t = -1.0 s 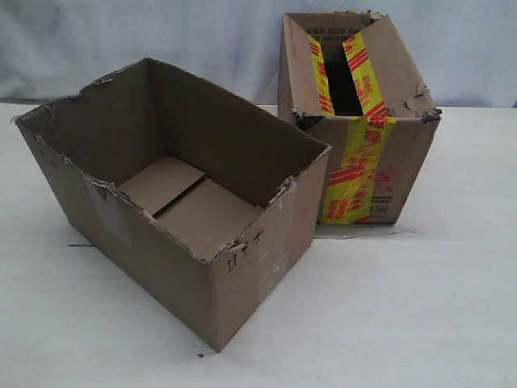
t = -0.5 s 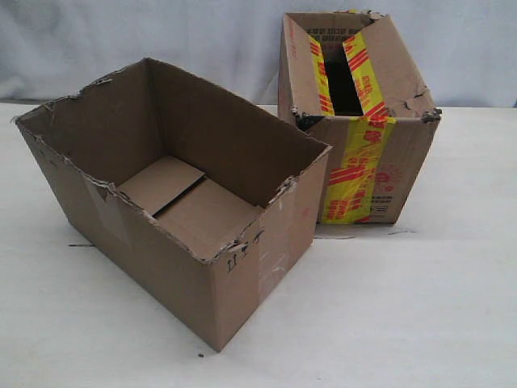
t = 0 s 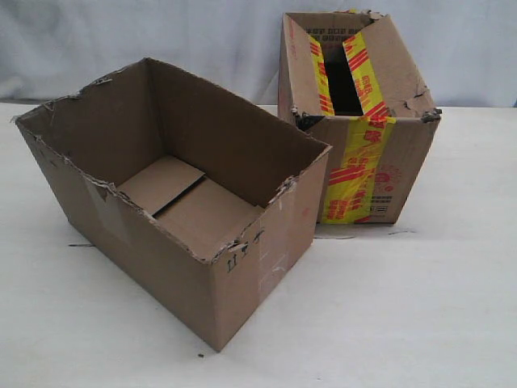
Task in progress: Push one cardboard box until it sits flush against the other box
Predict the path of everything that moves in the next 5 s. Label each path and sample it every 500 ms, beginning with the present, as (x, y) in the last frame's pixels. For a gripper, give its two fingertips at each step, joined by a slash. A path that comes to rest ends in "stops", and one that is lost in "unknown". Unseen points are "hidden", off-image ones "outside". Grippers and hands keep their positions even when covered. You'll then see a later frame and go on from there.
open plain cardboard box: (178, 194) (178, 194) (188, 190) (205, 182) (211, 177) (210, 173) (210, 171) (210, 171) (210, 171) (226, 125) (224, 124)
cardboard box with yellow tape: (354, 120) (354, 120) (356, 120) (358, 120) (361, 120) (364, 120) (365, 120) stops
black robot gripper: outside (30, 193)/(31, 202) (50, 168)/(52, 177) (84, 127)/(85, 134) (103, 99)/(104, 106) (112, 80)/(113, 87) (102, 130)/(104, 150) (81, 227)/(81, 267) (183, 251)/(185, 302) (225, 181)/(244, 212) (197, 171)/(195, 236)

